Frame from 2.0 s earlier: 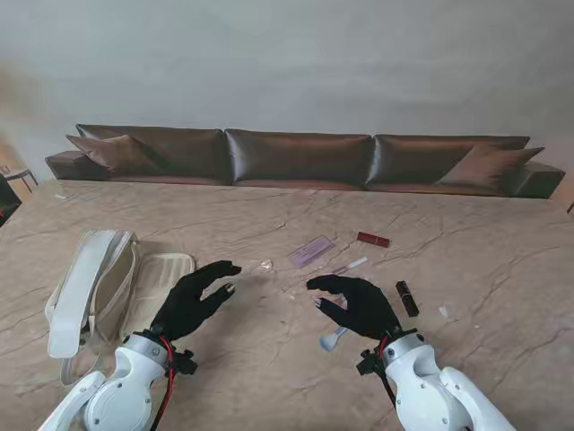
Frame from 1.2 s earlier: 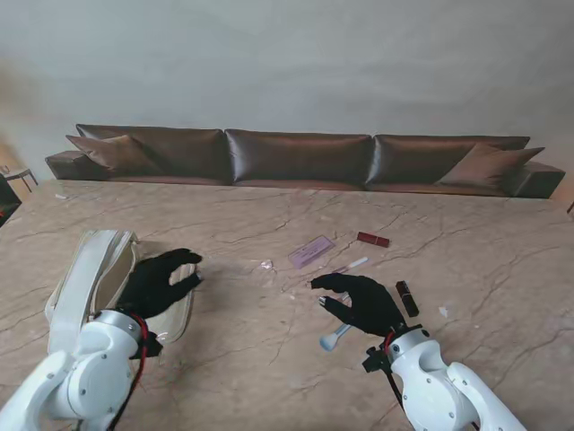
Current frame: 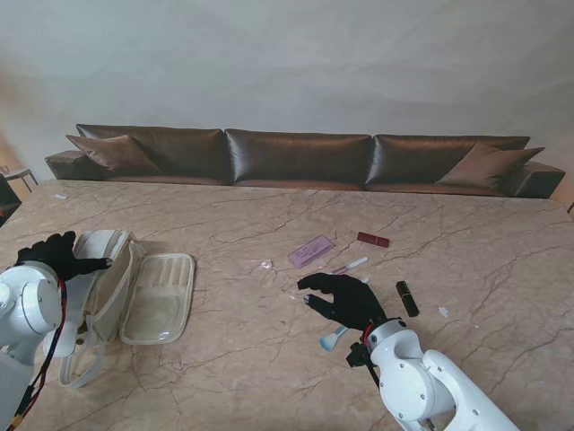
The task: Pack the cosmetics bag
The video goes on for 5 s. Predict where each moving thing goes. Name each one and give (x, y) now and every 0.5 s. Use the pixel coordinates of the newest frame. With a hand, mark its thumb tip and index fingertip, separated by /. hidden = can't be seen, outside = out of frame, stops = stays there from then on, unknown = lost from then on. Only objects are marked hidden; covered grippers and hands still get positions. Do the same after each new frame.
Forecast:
cream cosmetics bag: (118, 295) (117, 295) (122, 296) (132, 296) (170, 293) (206, 293) (223, 296) (234, 302) (238, 304) stops
left hand: (111, 262)/(74, 233) (114, 274)/(90, 250) (118, 273)/(101, 249) (127, 271)/(115, 246) (158, 264)/(148, 239) (191, 263)/(178, 241) (208, 268)/(195, 245) (223, 274)/(211, 251) (227, 275)/(214, 252) stops
right hand: (305, 299)/(298, 286) (302, 296)/(295, 285) (304, 294)/(297, 282) (306, 293)/(299, 280) (314, 291)/(307, 280) (320, 285)/(312, 275) (326, 268)/(319, 260) (326, 254)/(318, 248) (325, 250)/(310, 234) (317, 246)/(299, 228) (316, 249)/(296, 229)

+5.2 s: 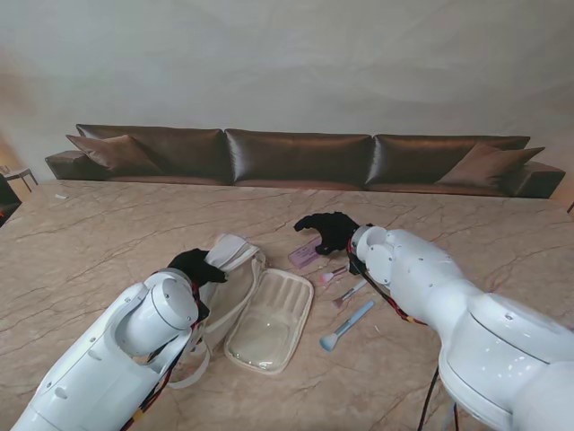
purple makeup palette: (311, 251) (311, 251) (312, 252) (315, 253) (317, 255) (319, 259) (315, 256) (298, 240) (282, 223) (249, 240) (227, 266)
right hand: (316, 250)/(295, 229) (319, 258)/(295, 241) (318, 262)/(295, 247) (319, 265)/(299, 251) (321, 266)/(303, 253) (322, 269)/(304, 254) (316, 265)/(299, 249) (297, 249)/(282, 233) (278, 233)/(266, 216) (247, 248)/(234, 234) (226, 275)/(212, 262)

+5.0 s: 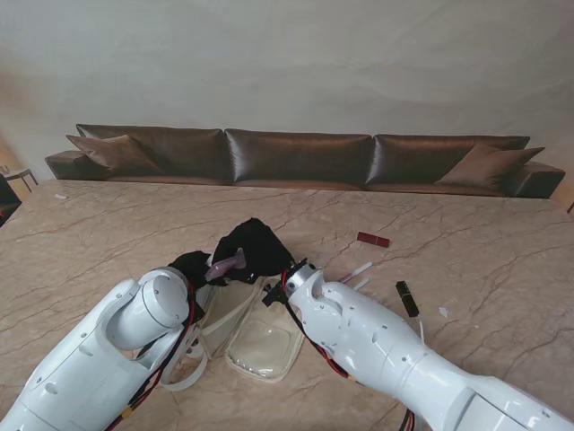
purple makeup palette: (227, 266) (230, 272) (231, 283) (231, 299) (233, 306) stops
dark red lipstick: (373, 240) (373, 240) (373, 240) (373, 240) (373, 240) hidden hidden (373, 240) (373, 240) (372, 243) (371, 253)
right hand: (226, 275)/(212, 262) (227, 283)/(214, 269) (228, 289)/(216, 274) (232, 290)/(217, 277) (252, 278)/(235, 264) (308, 259)/(293, 244) (360, 254)/(348, 233) (384, 257)/(377, 226) (379, 256)/(372, 225) (375, 256)/(365, 237) (374, 258)/(363, 248)

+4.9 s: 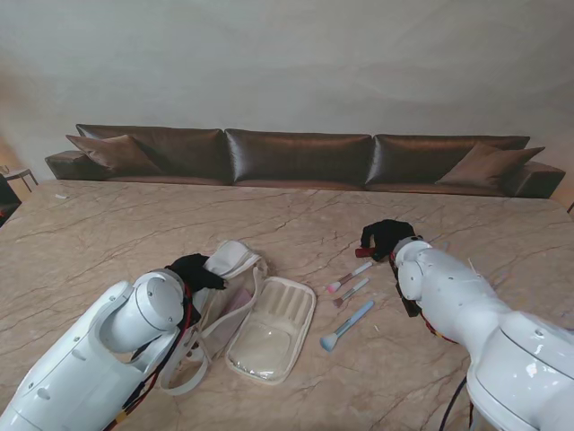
dark red lipstick: (371, 252) (369, 255) (366, 249) (352, 235) (295, 247) (256, 265) (237, 282) (242, 304) stops
right hand: (375, 258)/(363, 247) (371, 261)/(360, 251) (368, 255)/(358, 243) (355, 242)/(346, 230) (298, 254)/(288, 241) (260, 272)/(248, 260) (242, 289)/(229, 276) (248, 294)/(232, 285) (258, 286)/(244, 276) (312, 297)/(307, 278) (368, 307)/(373, 281)

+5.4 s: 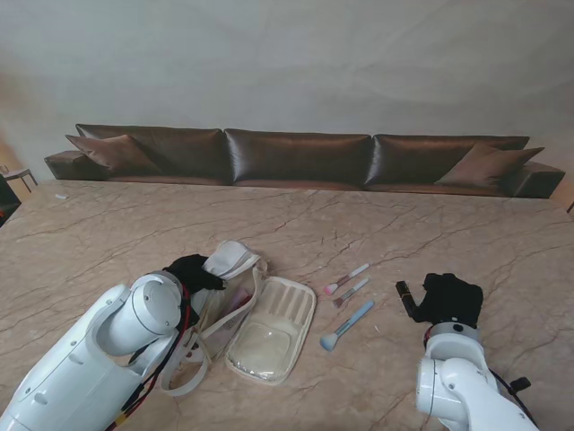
black lipstick: (407, 299) (407, 299) (407, 299) (407, 299) (407, 298) (409, 299) (381, 290) (330, 275) (278, 260) (244, 266) (238, 279)
right hand: (413, 316)/(425, 284) (413, 318)/(436, 288) (405, 303)/(426, 281) (403, 299)/(422, 277) (399, 295)/(407, 277) (402, 299)/(407, 281) (375, 293)/(376, 276) (325, 279)/(323, 264) (275, 265)/(269, 251) (241, 271)/(234, 259) (236, 284)/(227, 272)

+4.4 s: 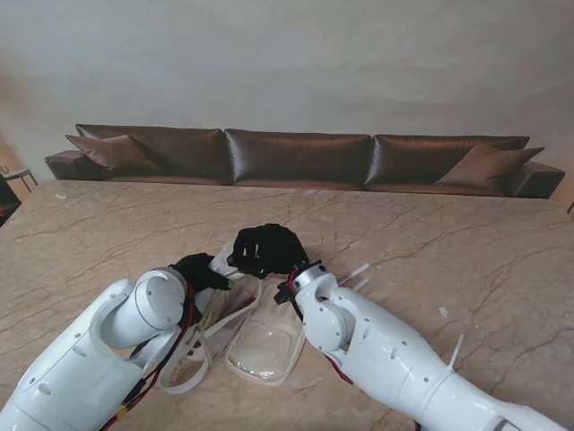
black lipstick: (245, 264) (238, 277) (241, 291) (243, 303) (243, 303) (244, 303) stops
right hand: (242, 268)/(235, 257) (235, 282)/(226, 270) (242, 293)/(231, 283) (257, 279)/(251, 267) (287, 278)/(278, 274) (285, 274)/(281, 262) (276, 276)/(270, 264) (267, 275)/(265, 266) (260, 278)/(260, 270) (258, 282)/(258, 272) (261, 286)/(260, 276)

